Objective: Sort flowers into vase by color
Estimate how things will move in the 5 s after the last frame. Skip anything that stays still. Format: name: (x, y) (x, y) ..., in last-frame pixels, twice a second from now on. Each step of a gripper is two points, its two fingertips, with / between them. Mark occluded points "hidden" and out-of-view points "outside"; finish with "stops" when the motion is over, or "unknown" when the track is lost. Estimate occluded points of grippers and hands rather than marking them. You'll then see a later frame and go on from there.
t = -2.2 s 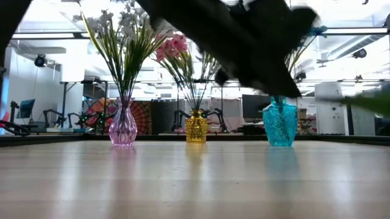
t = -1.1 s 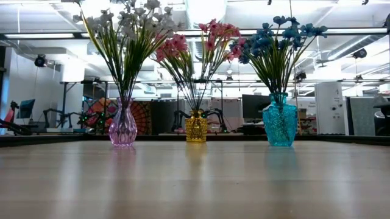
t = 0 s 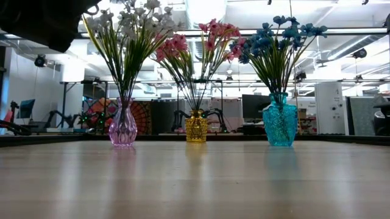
blue artificial flower bunch: hidden hidden hidden (268, 2) (273, 12) (276, 22) (274, 29) (269, 38) (263, 44) (262, 48) (262, 50)
robot's left gripper: outside outside outside outside (235, 33)/(239, 23) (235, 41)/(239, 35) (234, 44)/(239, 38) stops
robot's right gripper: outside outside outside outside (280, 14)/(281, 14) (268, 35)/(269, 35) (268, 36)/(269, 36) (266, 41)/(266, 41) (264, 48)/(265, 48) (262, 55)/(264, 55) (261, 56)/(265, 55)

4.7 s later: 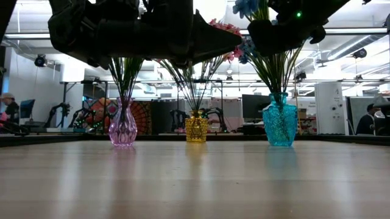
blue artificial flower bunch: (261, 50) (261, 50) (254, 50) (238, 63) (200, 132) (206, 136) stops
robot's left gripper: (234, 46)/(239, 40) (234, 46)/(239, 40) (234, 46)/(239, 41) (234, 47)/(239, 42) (250, 43)/(257, 37) (197, 36)/(195, 29) outside outside outside stops
robot's right gripper: (261, 56)/(264, 55) (260, 55)/(266, 55) (255, 53)/(266, 54) (253, 51)/(266, 53) (264, 46)/(277, 47) (272, 42)/(271, 44) (255, 51)/(253, 53) (196, 90)/(198, 86) (205, 133)/(207, 127) (209, 148)/(209, 142) (210, 148)/(210, 146)

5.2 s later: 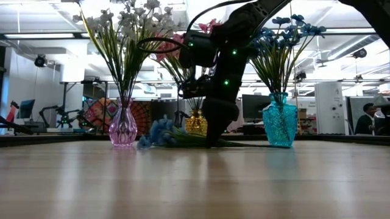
blue artificial flower bunch: (208, 136) (218, 83) (229, 45) (242, 30) (249, 27) (252, 33) (252, 41) (252, 44) stops
robot's left gripper: outside outside outside outside outside outside outside outside outside outside (218, 6)/outside
robot's right gripper: (211, 147)/(211, 146) (225, 109)/(226, 109) (216, 12)/(216, 14) (240, 6)/(241, 6) (242, 18)/(243, 17) (244, 25)/(245, 25) (245, 33)/(245, 32) (246, 37)/(246, 37) stops

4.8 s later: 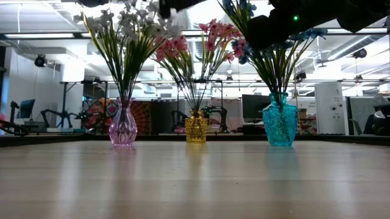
blue artificial flower bunch: (252, 46) (252, 46) (252, 46) (253, 46) (254, 47) (254, 47) (256, 46) (260, 45) (262, 50) (263, 62) (262, 72)
robot's left gripper: outside (227, 18)/(240, 8) (237, 23)/(250, 13) (239, 23)/(250, 16) (243, 21)/(245, 20) (243, 21)/(244, 21) (247, 22)/(248, 21) (252, 18)/(254, 18) (251, 19)/(252, 19) (260, 33)/(261, 33) (261, 53)/(263, 53)
robot's right gripper: (246, 39)/(246, 38) (245, 38)/(246, 38) (244, 37)/(244, 37) (243, 37)/(244, 37) (244, 37)/(248, 36) (251, 21)/(260, 18) outside outside outside outside outside

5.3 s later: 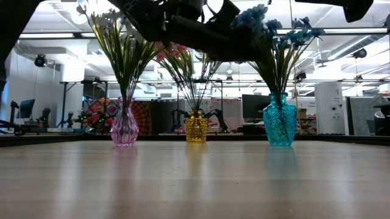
robot's left gripper: (258, 55)/(263, 55) (241, 55)/(249, 55) outside outside outside (54, 15)/outside outside (69, 1)/(69, 1) (64, 12)/(64, 12) (75, 48)/(75, 48) (80, 57)/(80, 57)
robot's right gripper: outside outside outside outside/(241, 1) outside (310, 4)/(307, 7) (311, 5)/(308, 7) (310, 8)/(307, 11) (311, 4)/(309, 6) (317, 18)/(314, 19) (314, 30)/(311, 31)

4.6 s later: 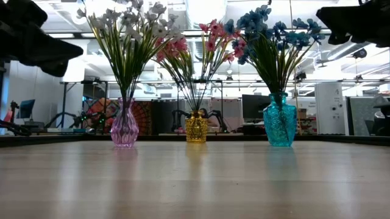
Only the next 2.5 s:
robot's left gripper: (80, 52)/(80, 52) (80, 58)/(80, 58) (80, 61)/(80, 61) (80, 65)/(80, 65) stops
robot's right gripper: (316, 18)/(314, 19) (314, 31)/(311, 33) stops

